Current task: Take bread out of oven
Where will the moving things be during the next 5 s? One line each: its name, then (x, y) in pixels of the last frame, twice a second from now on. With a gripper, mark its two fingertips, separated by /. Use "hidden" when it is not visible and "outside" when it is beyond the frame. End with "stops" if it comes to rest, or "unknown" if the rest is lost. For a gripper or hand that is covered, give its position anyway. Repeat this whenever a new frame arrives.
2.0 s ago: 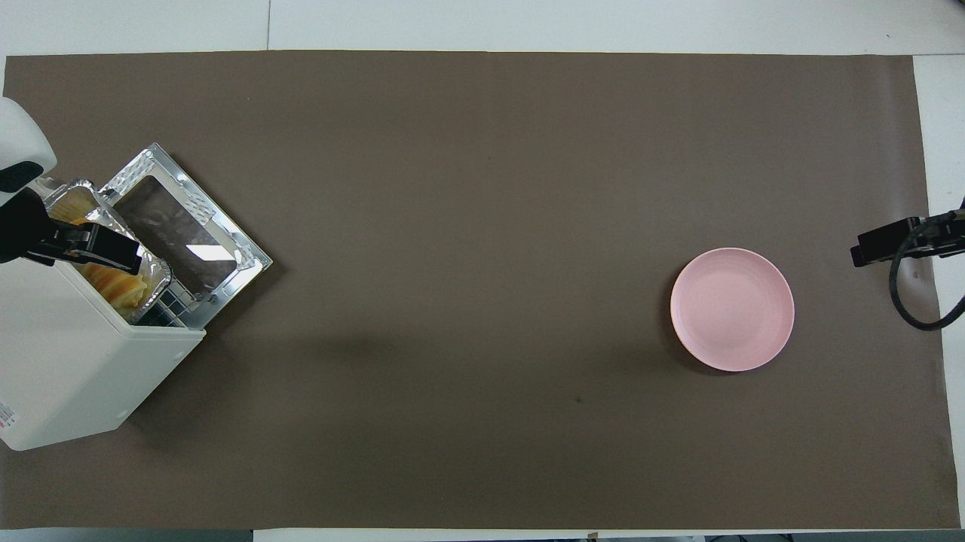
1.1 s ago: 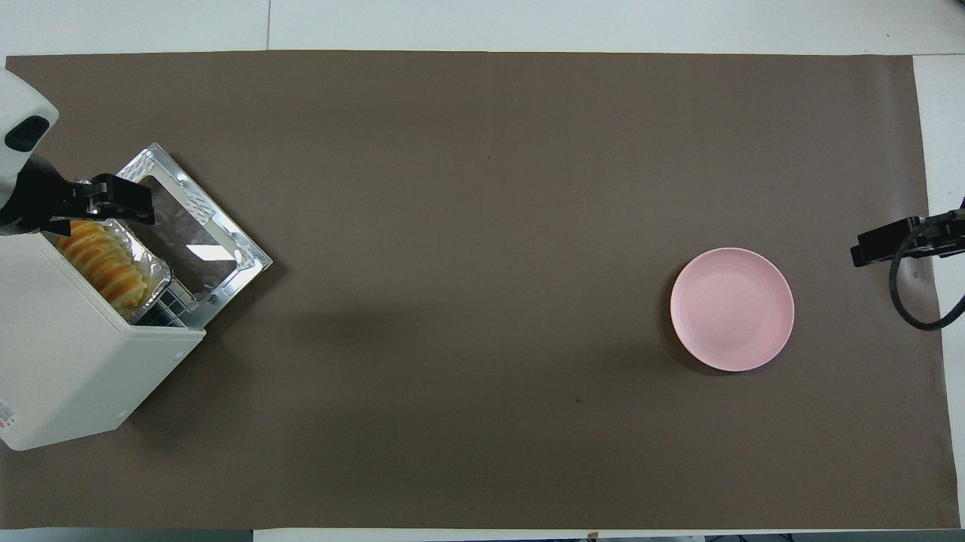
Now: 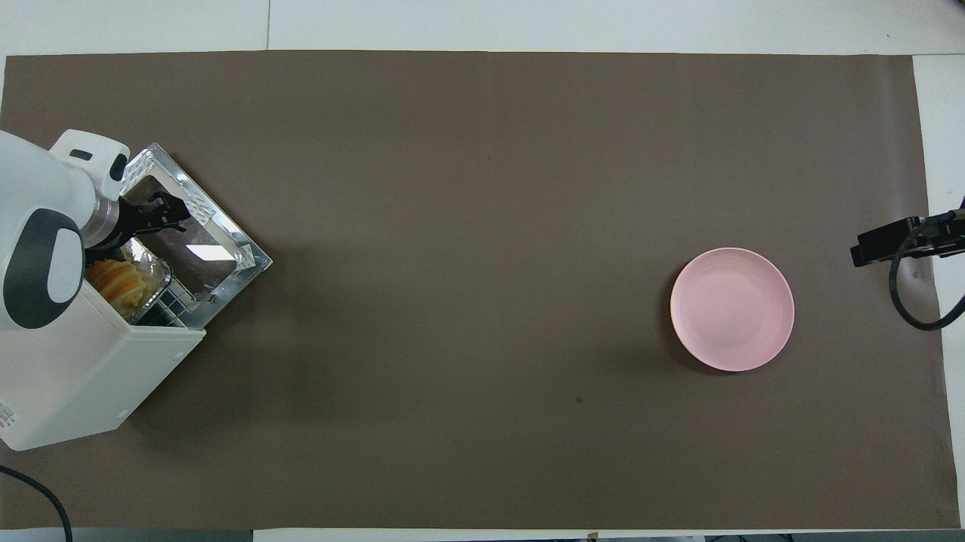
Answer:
aluminium foil tray: (104, 251) (105, 251) (179, 235) (372, 235) (439, 262) (448, 275) stops
golden ridged bread roll: (102, 262) (106, 262) (179, 235) (374, 237) (441, 264) (449, 277) stops
robot's left gripper: (171, 219)/(114, 247) (143, 233)/(135, 237) (217, 196)/(216, 197) (420, 238)/(419, 238) (466, 274)/(461, 273) (446, 234)/(395, 239) (169, 254)/(87, 265) (162, 294)/(79, 301) (163, 289)/(81, 295) (153, 293)/(69, 297) (150, 293)/(66, 297)
robot's right gripper: (938, 248)/(859, 257) (938, 248)/(859, 257) (938, 248)/(859, 257) (938, 248)/(859, 257) (938, 248)/(859, 257) (938, 248)/(859, 257) (960, 255)/(880, 261) (904, 248)/(827, 258) (694, 240)/(625, 238) (544, 243)/(486, 229) (512, 255)/(461, 243)

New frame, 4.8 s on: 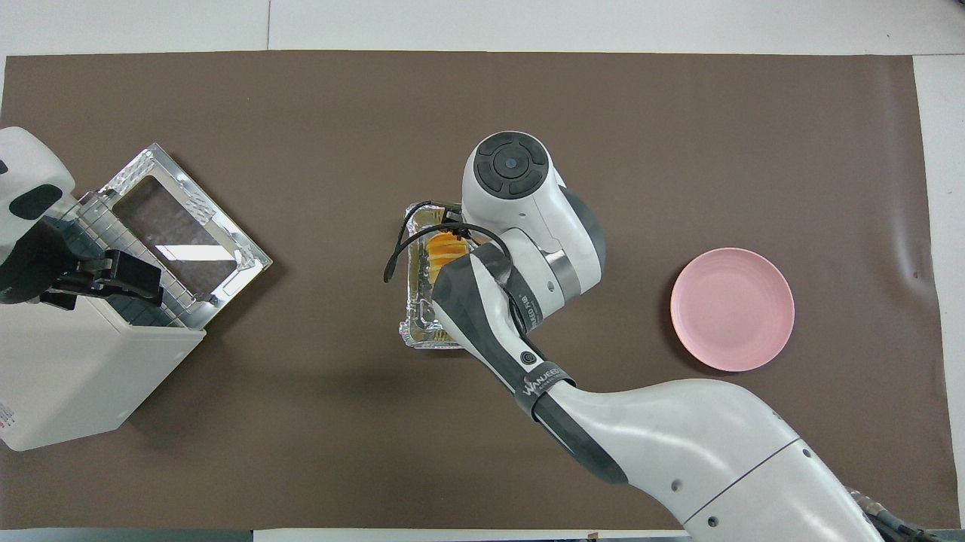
aluminium foil tray: (448, 275) (448, 275) (452, 267) (561, 218) (684, 181) (701, 177) stops
golden ridged bread roll: (449, 277) (449, 277) (454, 270) (560, 224) (679, 188) (694, 183) (692, 182) (692, 182) (692, 182) (699, 181) (723, 192)
robot's right gripper: (516, 246)/(463, 233) (505, 254)/(473, 250) (488, 248)/(487, 248) (587, 185)/(586, 185) (728, 144)/(727, 144) (724, 147)/(723, 148) (743, 150)/(714, 153) (736, 151)/(683, 159) (710, 175)/(661, 180) (697, 176)/(683, 177) (721, 175)/(713, 176)

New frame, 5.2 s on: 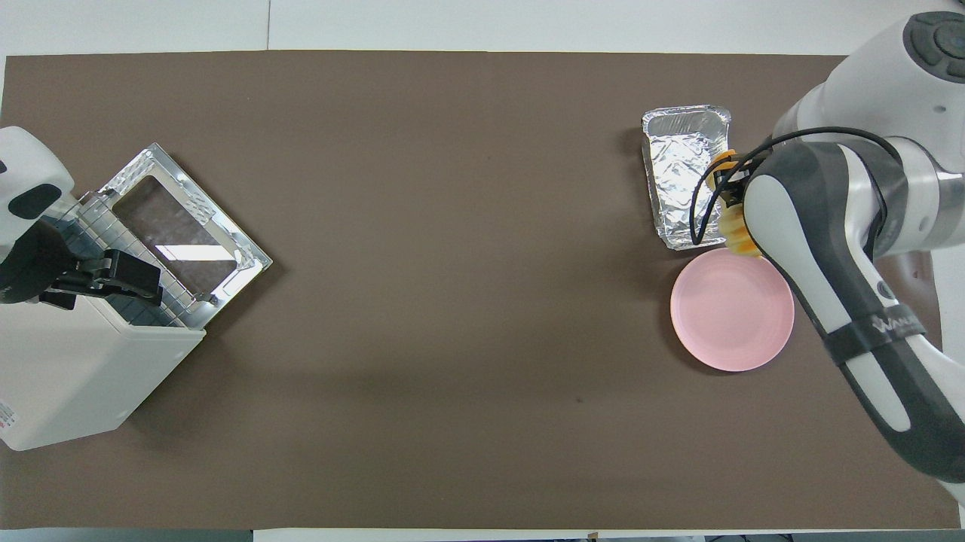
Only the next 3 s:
golden ridged bread roll: (739, 203) (730, 254) (715, 304) (709, 307) stops
robot's right gripper: (738, 198)/(730, 198) (726, 276)/(718, 277) (714, 302)/(707, 302) (734, 298)/(694, 300) (797, 248)/(733, 255) (910, 263)/(834, 274) (961, 268)/(879, 275)

